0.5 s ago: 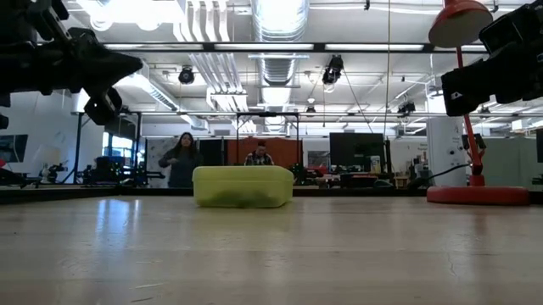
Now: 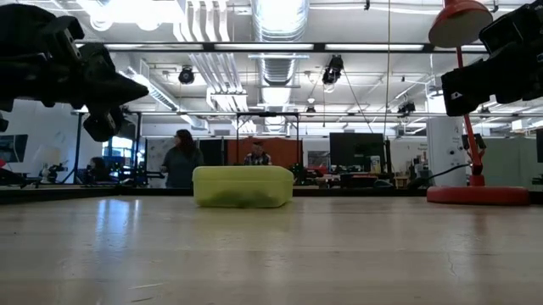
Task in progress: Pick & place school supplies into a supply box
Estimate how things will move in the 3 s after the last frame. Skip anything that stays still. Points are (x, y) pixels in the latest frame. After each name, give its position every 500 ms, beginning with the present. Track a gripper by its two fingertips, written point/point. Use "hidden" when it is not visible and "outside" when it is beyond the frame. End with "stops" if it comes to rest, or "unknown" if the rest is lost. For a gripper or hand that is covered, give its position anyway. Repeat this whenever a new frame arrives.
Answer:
robot's left gripper: (148, 105)/(148, 104) (146, 132)/(146, 131) (143, 150)/(143, 149) (141, 156)/(141, 156) stops

